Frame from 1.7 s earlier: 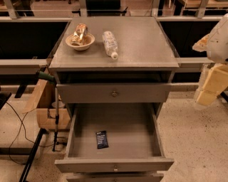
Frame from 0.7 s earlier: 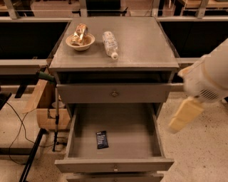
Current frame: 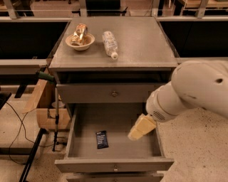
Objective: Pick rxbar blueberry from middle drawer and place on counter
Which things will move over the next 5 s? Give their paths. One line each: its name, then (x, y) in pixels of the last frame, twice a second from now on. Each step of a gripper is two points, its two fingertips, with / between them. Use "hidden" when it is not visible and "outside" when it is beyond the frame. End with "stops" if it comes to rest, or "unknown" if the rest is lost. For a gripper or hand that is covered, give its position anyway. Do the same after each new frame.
robot gripper with yellow fingers: (131, 138)/(148, 98) (120, 134)/(135, 102) (113, 133)/(126, 104) (109, 135)/(119, 102) (107, 141)/(114, 106) (105, 145)/(112, 112) (103, 146)/(108, 114) (100, 147)/(103, 116) (97, 149)/(99, 119) (97, 150)/(98, 120) (100, 150)/(101, 120)

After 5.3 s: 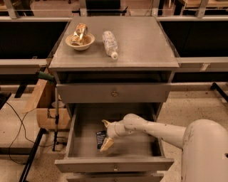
dark blue rxbar blueberry: (102, 140) (102, 140) (102, 140) (102, 140) (102, 141) (102, 143) (102, 144) (101, 142) (102, 138) (106, 128) (110, 117)
robot gripper with yellow fingers: (102, 151)/(103, 121) (102, 152)/(102, 121) (101, 152)/(101, 122) (100, 152)/(99, 127) (99, 150)/(98, 132) (99, 149)/(98, 135) (99, 150)/(98, 135) (99, 149)/(97, 134) (100, 145)/(97, 130) (104, 135)/(100, 120) (108, 124)/(104, 109)

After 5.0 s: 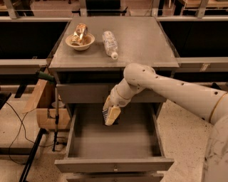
dark blue rxbar blueberry: (110, 117) (112, 112) (113, 97) (119, 84) (120, 79) (129, 66) (136, 55) (140, 52) (144, 49) (146, 49) (147, 49)
robot gripper with yellow fingers: (108, 124)/(104, 109) (109, 120)/(105, 104) (109, 106)/(107, 90) (114, 93)/(112, 77) (115, 87)/(114, 71) (123, 73)/(124, 58) (131, 61)/(134, 48) (134, 57)/(139, 44) (138, 53)/(145, 40) (138, 53)/(149, 32) (138, 53)/(154, 25)

